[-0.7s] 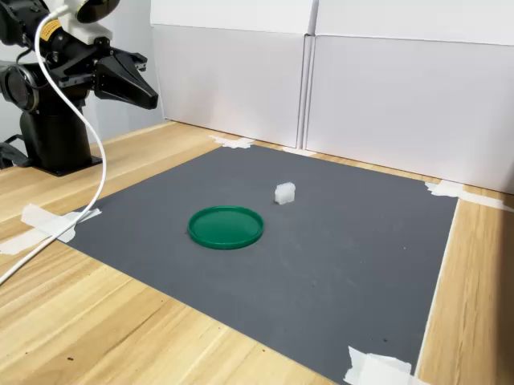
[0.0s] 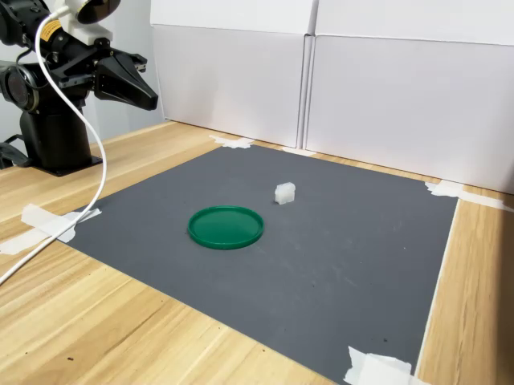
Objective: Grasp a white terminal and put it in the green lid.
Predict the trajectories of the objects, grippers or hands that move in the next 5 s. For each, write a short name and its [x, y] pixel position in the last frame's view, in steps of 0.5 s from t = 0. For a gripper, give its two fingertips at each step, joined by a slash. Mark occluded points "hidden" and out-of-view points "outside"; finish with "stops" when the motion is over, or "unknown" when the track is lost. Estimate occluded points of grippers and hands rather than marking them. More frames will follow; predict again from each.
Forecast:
black robot gripper: [155, 100]/[153, 104] [178, 79]/[175, 82] [204, 66]/[203, 69] [246, 88]/[247, 90] [254, 107]/[266, 110] [252, 117]/[279, 121] [259, 138]/[293, 146] [269, 162]/[301, 175] [272, 173]/[302, 186] [272, 180]/[300, 193] [273, 187]/[299, 201]

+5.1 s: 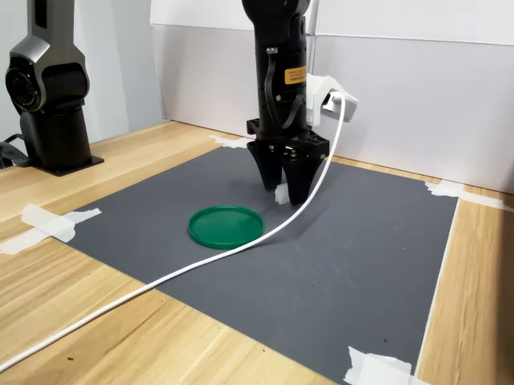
white terminal block: [285, 193] [285, 193] [284, 188] [256, 168] [231, 180] [226, 201] [234, 216] [244, 230] stops
black robot gripper: [273, 188]/[299, 202] [279, 192]/[292, 199] [279, 187]/[290, 192] [252, 168]/[262, 175] [228, 180]/[238, 187] [222, 199]/[233, 206] [230, 198]/[243, 206] [239, 190]/[257, 200] [279, 78]/[288, 79] outside [149, 41]/[150, 47]

